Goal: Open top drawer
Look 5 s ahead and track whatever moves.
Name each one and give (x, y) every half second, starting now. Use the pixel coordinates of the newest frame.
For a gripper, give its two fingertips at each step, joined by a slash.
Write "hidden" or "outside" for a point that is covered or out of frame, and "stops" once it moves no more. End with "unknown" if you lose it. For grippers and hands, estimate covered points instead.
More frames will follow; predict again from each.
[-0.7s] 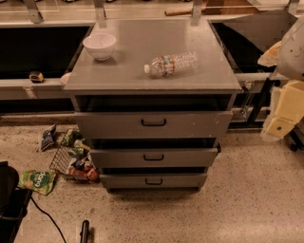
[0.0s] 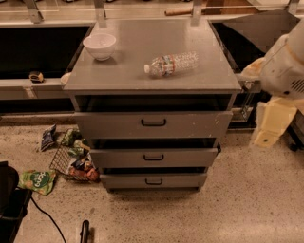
robot gripper with yellow fingers: (242, 74)/(258, 145) (223, 90)/(242, 158) (204, 106)/(227, 170) (197, 111)/(217, 169) (190, 111)/(210, 162) (188, 108)/(207, 156) (190, 107)/(207, 154) (194, 106)/(206, 152) (194, 108)/(202, 150) (194, 109)/(198, 143) (193, 112)/(195, 133)

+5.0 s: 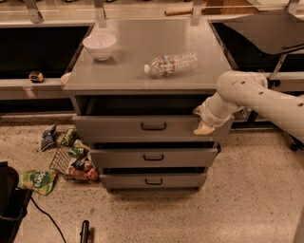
gray drawer with black handle: (153, 123) (153, 127) (153, 128) (153, 127) (153, 126) (153, 126) (153, 126) (153, 128) (153, 132) (153, 135) (153, 137)
robot gripper with yellow fingers: (193, 112)/(195, 133) (194, 121)/(197, 137) (193, 122)/(196, 138) (192, 119)/(195, 137) (190, 115)/(194, 136) (188, 117)/(196, 146) (186, 119)/(198, 157) (185, 123)/(197, 162) (185, 132)/(192, 154) (186, 140)/(190, 150) (187, 144)/(191, 155)

